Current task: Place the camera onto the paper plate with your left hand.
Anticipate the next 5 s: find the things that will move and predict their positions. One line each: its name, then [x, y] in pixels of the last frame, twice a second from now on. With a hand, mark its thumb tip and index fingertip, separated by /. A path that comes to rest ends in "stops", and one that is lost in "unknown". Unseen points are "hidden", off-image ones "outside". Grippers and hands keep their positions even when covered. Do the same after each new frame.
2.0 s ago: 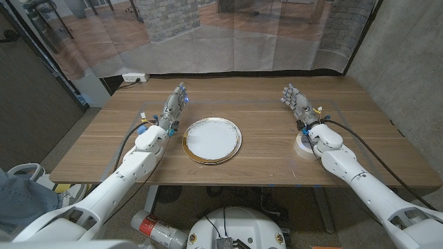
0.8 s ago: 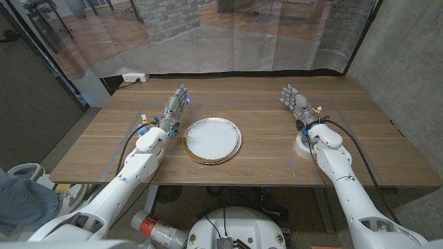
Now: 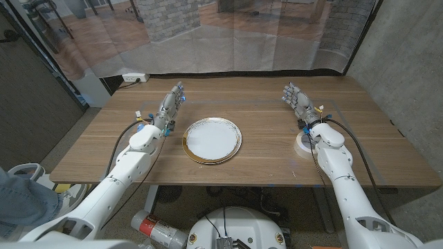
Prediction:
left robot hand: [180, 87]/[180, 82] [176, 86]/[176, 81] [171, 85]/[172, 80] [166, 84]/[166, 78] [162, 85]/[162, 80] [159, 86]/[159, 81] [155, 88]/[155, 82] [152, 89]/[152, 84] [149, 90]/[149, 85] [144, 92]/[145, 86] [139, 92]/[140, 86]

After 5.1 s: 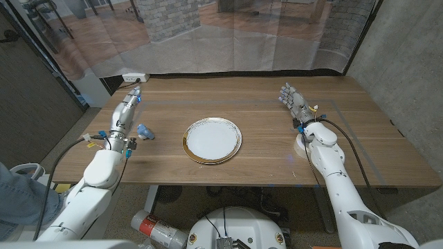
left robot hand: [138, 92]/[138, 86] [138, 92]/[136, 86] [139, 93]/[132, 87] [139, 95]/[128, 87] [139, 98]/[126, 89] [138, 100]/[123, 89] [138, 102]/[121, 91] [138, 106]/[121, 92] [141, 111]/[121, 94] [142, 114]/[122, 96] [141, 116]/[123, 98]

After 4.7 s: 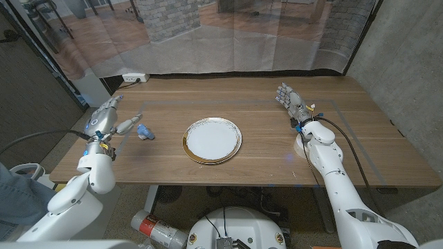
left robot hand: [142, 115]/[122, 96] [140, 116]/[124, 99] [141, 118]/[126, 100] [143, 120]/[130, 102] [148, 124]/[137, 107] [150, 128]/[142, 112] [151, 129]/[143, 113] [152, 130]/[143, 115] [150, 132]/[143, 116] [151, 133]/[147, 120] [150, 132]/[149, 123]

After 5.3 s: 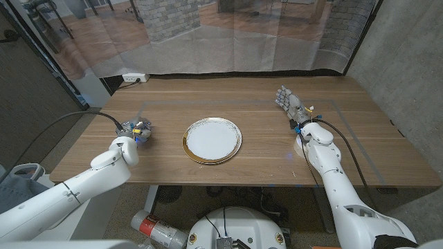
blue toy camera: [141, 133] [141, 133] [141, 132] [141, 130] [141, 127] [140, 123] [141, 118] [143, 115] [148, 110] [156, 107] [164, 105]
left robot hand: [150, 131]/[150, 124] [150, 131]/[150, 124] [149, 129]/[150, 122] [149, 128]/[150, 120] [148, 125]/[149, 118] [147, 120]/[149, 114] [148, 116]/[149, 109] [150, 113]/[152, 106] [155, 109]/[157, 102] [161, 105]/[165, 99] [169, 104]/[173, 97]

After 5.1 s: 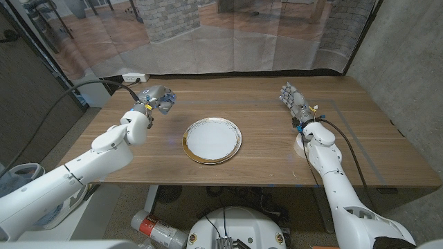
blue toy camera: [166, 104] [172, 106] [177, 107] [183, 108] [189, 109] [195, 110] [200, 112] [204, 114] [206, 118] [208, 122] [209, 126]
left robot hand: [170, 104]/[174, 97] [176, 105]/[181, 98] [183, 107]/[186, 100] [189, 108]/[193, 101] [195, 111]/[200, 104] [201, 112]/[207, 105] [206, 114]/[212, 108] [211, 116]/[217, 111] [214, 120]/[220, 114] [215, 124]/[222, 118] [216, 127]/[223, 121]

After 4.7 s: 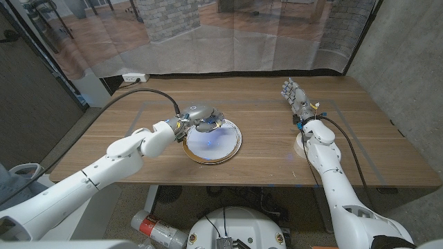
blue toy camera: [209, 123] [208, 127] [207, 129] [206, 132] [205, 134] [205, 136] stops
left robot hand: [216, 125]/[223, 119] [215, 129]/[223, 122] [214, 131]/[221, 125] [213, 133]/[221, 128] [212, 135]/[219, 130] [211, 138]/[218, 131] [211, 137]/[219, 131] [211, 137]/[219, 131] [210, 137]/[220, 131] [209, 134]/[219, 126] [210, 129]/[218, 120]

